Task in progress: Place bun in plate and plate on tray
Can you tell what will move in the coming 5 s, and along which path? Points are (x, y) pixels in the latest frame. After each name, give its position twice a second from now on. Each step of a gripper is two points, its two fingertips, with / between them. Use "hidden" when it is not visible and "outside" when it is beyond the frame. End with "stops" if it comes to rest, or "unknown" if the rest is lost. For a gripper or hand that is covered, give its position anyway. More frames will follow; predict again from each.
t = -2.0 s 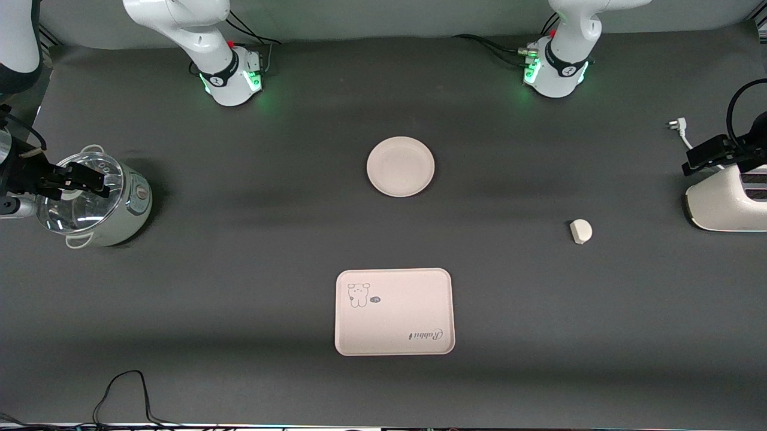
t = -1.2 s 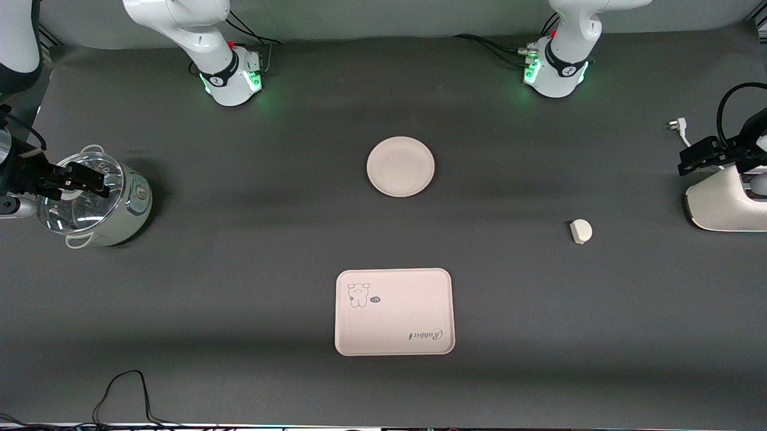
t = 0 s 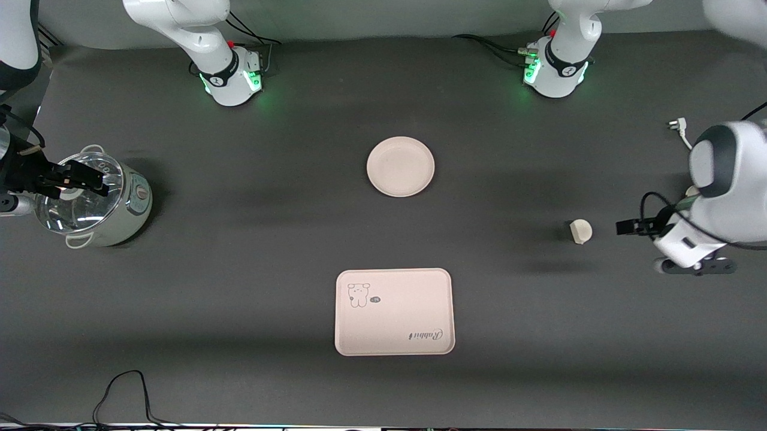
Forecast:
small white bun: (580, 231) (580, 231) (580, 231) (580, 231) (580, 231) (580, 231) (637, 201) (652, 169) (611, 144) hidden hidden
robot's left gripper: (621, 230)/(662, 229) (575, 240)/(610, 237) (576, 233)/(608, 230) (573, 227)/(603, 223) (565, 230)/(593, 226) (572, 232)/(584, 230) (613, 215)/(627, 212) (673, 143)/(692, 139) (571, 141)/(589, 136) (426, 142)/(442, 137) (394, 167)/(407, 162)

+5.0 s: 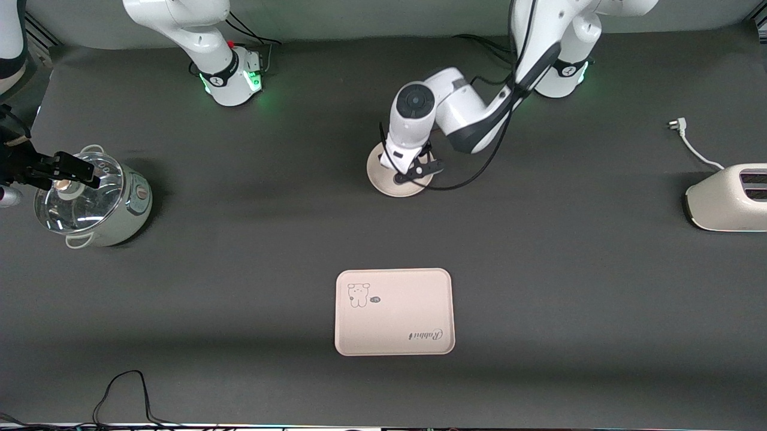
robot's left gripper: (395, 165)/(408, 160) (389, 172)/(405, 165) (391, 181)/(420, 169) (482, 218)/(520, 204) (604, 229)/(650, 218) (674, 191)/(725, 182) (664, 182)/(712, 173) (672, 181)/(722, 172) stops
robot's right gripper: (52, 186)/(96, 184) (52, 186)/(96, 184) (53, 185)/(97, 184) (95, 175)/(141, 167) (199, 139)/(244, 131) (310, 93)/(352, 85) (321, 100)/(361, 92) (340, 137)/(374, 131) (353, 162)/(382, 158) (352, 170)/(380, 166) (358, 171)/(376, 169)

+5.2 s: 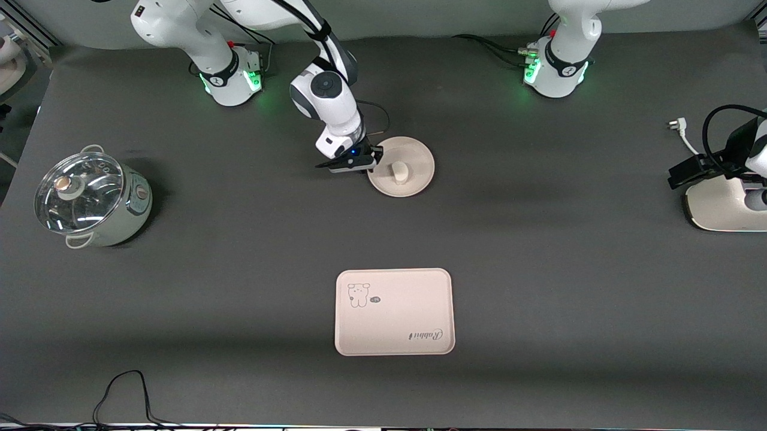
small white bun: (399, 172) (400, 174) (401, 177) (398, 213) (392, 266) (389, 303) (391, 308) (392, 313) stops
round cream plate: (400, 166) (401, 168) (402, 169) (399, 206) (394, 259) (391, 296) (393, 301) (395, 306) stops
robot's right gripper: (362, 171)/(372, 170) (368, 171)/(370, 171) (362, 176)/(363, 176) (366, 178)/(367, 178) (358, 243)/(359, 244) (352, 293)/(353, 293) (358, 299)/(359, 299) (356, 300)/(365, 302) (346, 294)/(376, 299) (289, 252)/(326, 259) (169, 186)/(213, 182)

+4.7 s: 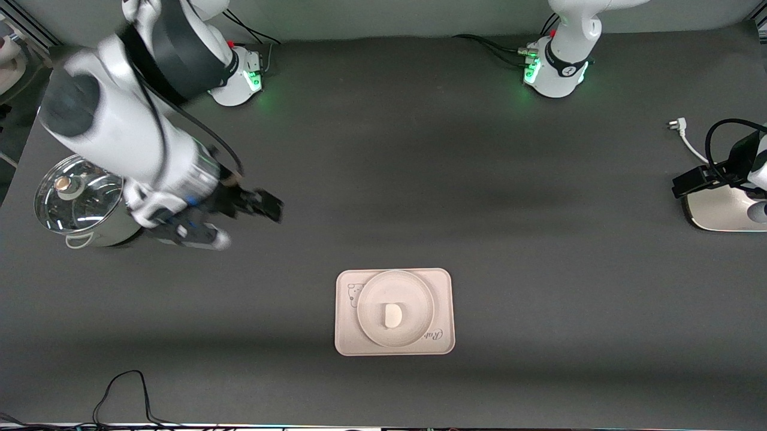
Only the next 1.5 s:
robot's right gripper: (235, 213)/(276, 217) (109, 184)/(155, 177) (62, 188)/(107, 183) (55, 188)/(100, 184)

